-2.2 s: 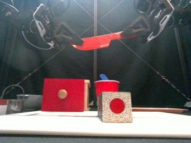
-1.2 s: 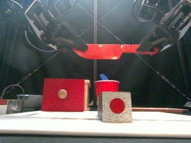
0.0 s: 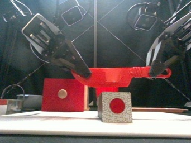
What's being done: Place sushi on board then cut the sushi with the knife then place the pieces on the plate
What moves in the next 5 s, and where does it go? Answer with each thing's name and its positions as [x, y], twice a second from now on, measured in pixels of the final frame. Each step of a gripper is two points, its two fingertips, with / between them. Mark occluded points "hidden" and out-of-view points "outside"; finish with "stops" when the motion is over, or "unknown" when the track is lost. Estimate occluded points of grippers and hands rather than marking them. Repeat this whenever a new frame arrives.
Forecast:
red plastic knife: [116, 76] [114, 80] [113, 83] [113, 84] [113, 86] [113, 89] [112, 88] [110, 84] [109, 81] [114, 72] [113, 75]
robot's left gripper: [83, 78]/[79, 76] [82, 82]/[77, 80] [81, 81]/[77, 79] [81, 81]/[77, 80] [81, 83]/[76, 82] [79, 87]/[74, 86] [76, 98]/[71, 98] [75, 96]/[71, 96] [81, 72]/[77, 69] [81, 75]/[76, 72] [78, 80]/[73, 77]
robot's right gripper: [149, 72]/[148, 73] [148, 77]/[147, 78] [145, 76]/[143, 77] [145, 79]/[144, 80] [146, 81]/[144, 82] [145, 84]/[144, 85] [146, 97]/[144, 98] [138, 93]/[137, 93] [139, 65]/[138, 65] [153, 65]/[151, 66] [155, 72]/[153, 73]

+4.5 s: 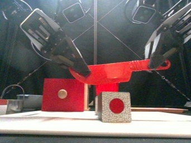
red plastic knife: [114, 72] [113, 75] [113, 78] [113, 82] [113, 90] [113, 104] [113, 92] [114, 80] [114, 75] [114, 78] [114, 79]
robot's left gripper: [81, 75]/[76, 72] [78, 80]/[73, 77] [79, 80]/[73, 77] [77, 81]/[71, 79] [74, 92]/[68, 90] [74, 96]/[68, 95] [80, 69]/[75, 66] [78, 74]/[71, 71] [75, 75]/[68, 71] [74, 78]/[67, 74] [75, 77]/[67, 73]
robot's right gripper: [152, 65]/[151, 66] [155, 72]/[153, 73] [153, 73]/[152, 74] [151, 75]/[149, 76] [152, 91]/[151, 92] [144, 93]/[143, 94] [141, 66]/[140, 67] [152, 67]/[151, 68] [156, 71]/[154, 72] [156, 75]/[155, 76] [153, 75]/[151, 75]

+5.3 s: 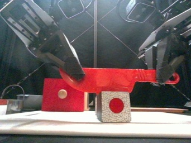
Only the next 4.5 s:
red plastic knife: [113, 79] [113, 78] [113, 79] [113, 88] [113, 103] [112, 86] [110, 61] [126, 66] [141, 70] [154, 74]
robot's left gripper: [75, 76]/[68, 72] [76, 74]/[69, 70] [75, 76]/[68, 72] [73, 86]/[66, 83] [71, 95]/[63, 94] [78, 71]/[72, 67] [90, 54]/[81, 45] [91, 44]/[83, 30] [84, 43]/[77, 32] [80, 48]/[72, 40]
robot's right gripper: [148, 75]/[146, 76] [148, 75]/[146, 76] [148, 76]/[146, 77] [150, 89]/[148, 90] [150, 97]/[149, 97] [146, 77]/[145, 77] [136, 66]/[135, 67] [140, 63]/[139, 64] [159, 67]/[158, 68] [180, 75]/[181, 76]

